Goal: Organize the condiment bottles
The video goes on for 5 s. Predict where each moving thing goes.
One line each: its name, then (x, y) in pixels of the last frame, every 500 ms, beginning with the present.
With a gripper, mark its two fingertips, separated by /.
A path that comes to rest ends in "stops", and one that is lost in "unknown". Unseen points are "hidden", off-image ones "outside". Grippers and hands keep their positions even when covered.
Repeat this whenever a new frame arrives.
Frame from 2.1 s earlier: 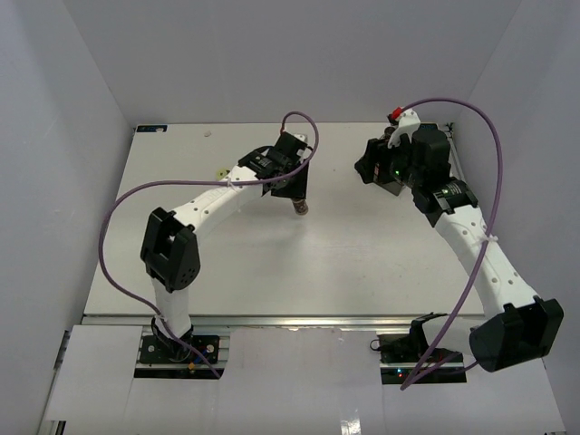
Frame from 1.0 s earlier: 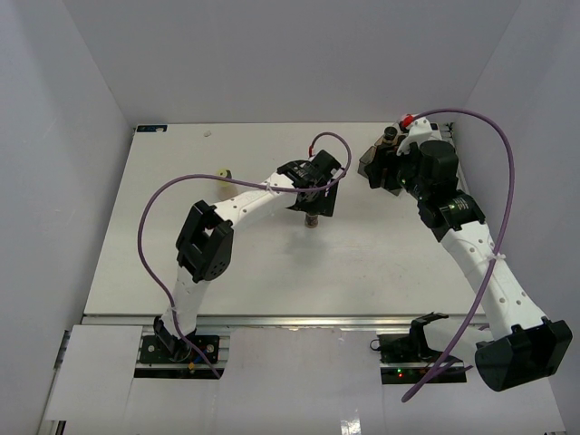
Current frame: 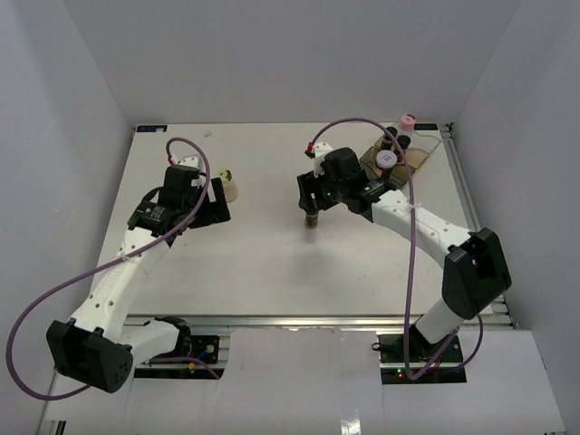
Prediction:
black-capped spice jar: (312, 213) (312, 213) (315, 212) (394, 152) (436, 135) (422, 142) (416, 144) (415, 158) stops
robot's left gripper: (198, 218)/(227, 212) (199, 226)/(228, 221) (198, 233)/(226, 228) (200, 232)/(228, 228) (204, 234)/(232, 230) (205, 235)/(233, 232) (205, 236)/(233, 232) (205, 236)/(233, 232) (205, 236)/(233, 232) (205, 218)/(233, 214) (204, 174)/(231, 169)
robot's right gripper: (301, 203)/(319, 194) (300, 212)/(319, 203) (309, 209)/(321, 203) (390, 140)/(405, 140) (432, 132)/(447, 134) (420, 137)/(433, 139) (415, 138)/(428, 140) (410, 152)/(423, 154) (408, 152)/(424, 154) (409, 148)/(429, 151) (391, 152)/(415, 153)

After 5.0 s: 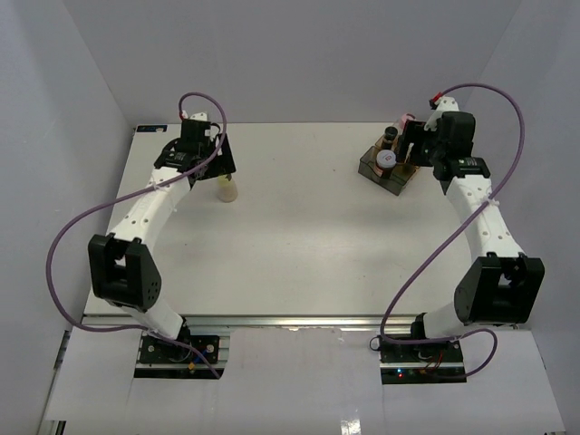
yellow-capped bottle: (227, 185) (227, 185) (228, 184) (269, 198) (309, 222) (325, 232) (325, 232) (326, 231) (327, 229) (332, 219) (385, 133)
robot's left gripper: (203, 173)/(231, 167) (212, 180)/(237, 176) (219, 185)/(233, 183) (262, 196)/(278, 198) (315, 225)/(336, 233) (304, 217)/(332, 225) (216, 196)/(246, 192) (209, 232)/(237, 229) stops
robot's right gripper: (395, 150)/(419, 152) (376, 158)/(400, 157) (378, 156)/(402, 155) (378, 158)/(403, 156) (383, 165)/(410, 163) (370, 174)/(394, 171) (320, 203)/(341, 194) (316, 223)/(337, 212) (319, 233)/(338, 223) (326, 221)/(340, 213) (406, 110)/(425, 110)

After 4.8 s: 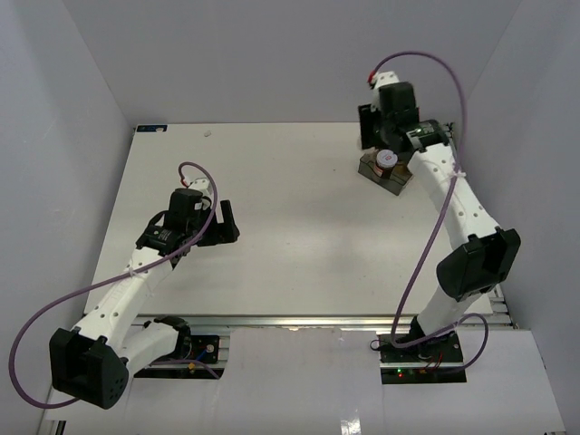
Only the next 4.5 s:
yellow-capped bottle: (367, 138) (420, 123) (437, 119) (431, 129) (425, 139) stops
robot's left gripper: (210, 235)/(238, 232) (212, 236)/(239, 234) (214, 236)/(241, 235) (214, 237)/(241, 235) (214, 237)/(241, 235) (214, 237)/(241, 235) (214, 237)/(241, 235) (219, 232)/(245, 233) (225, 225)/(250, 230) (230, 224)/(253, 233)
robot's right gripper: (365, 139)/(383, 135) (433, 103)/(450, 106) (435, 116)/(451, 120) (424, 130)/(439, 134) (420, 138)/(434, 142) (417, 137)/(438, 142) (424, 112)/(451, 118) (356, 135)/(386, 135) (340, 231)/(366, 225) (352, 225)/(380, 219)

